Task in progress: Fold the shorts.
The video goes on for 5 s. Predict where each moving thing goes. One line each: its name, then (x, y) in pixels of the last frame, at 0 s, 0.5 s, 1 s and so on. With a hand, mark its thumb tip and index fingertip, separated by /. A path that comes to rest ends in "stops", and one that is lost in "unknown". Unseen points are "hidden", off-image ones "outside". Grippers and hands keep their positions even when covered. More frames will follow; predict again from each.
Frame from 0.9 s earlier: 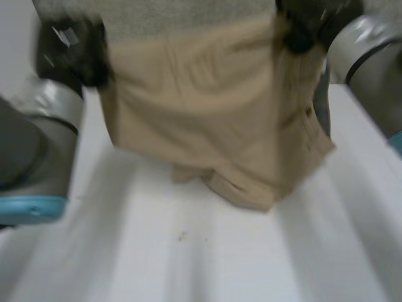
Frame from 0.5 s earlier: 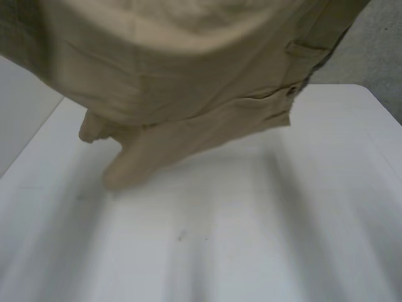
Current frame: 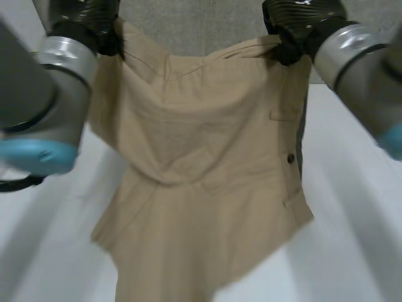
khaki shorts: (198, 164) (201, 170) (202, 172) (202, 172) (204, 176) (207, 184) (210, 192) (222, 187) (224, 173) (222, 167) (221, 171)
left black-gloved robot hand: (115, 52)/(119, 35) (131, 128)/(139, 89) (147, 216)/(155, 174) (155, 245)/(161, 214) (152, 242)/(159, 218) (146, 247)/(155, 224) (141, 253)/(152, 230) (148, 197)/(157, 176) (157, 133)/(164, 114) (157, 166)/(162, 123) (165, 193)/(170, 134)
right black-gloved robot hand: (284, 60)/(273, 38) (285, 136)/(265, 96) (291, 182)/(266, 146) (292, 185)/(274, 165) (296, 190)/(282, 176) (304, 209)/(288, 194) (312, 227)/(295, 213) (312, 199)/(295, 181) (302, 148)/(287, 116) (297, 171)/(284, 136) (284, 192)/(272, 157)

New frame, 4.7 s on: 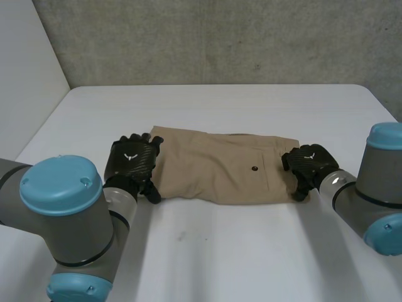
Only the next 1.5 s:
khaki shorts: (222, 167) (221, 173) (219, 179) (219, 184)
left black-gloved robot hand: (156, 199)/(160, 140) (171, 188)/(177, 130) (186, 177)/(194, 120) (198, 167)/(207, 112)
right black-gloved robot hand: (297, 198)/(286, 166) (276, 189)/(262, 151) (254, 180)/(239, 136) (237, 173)/(220, 123)

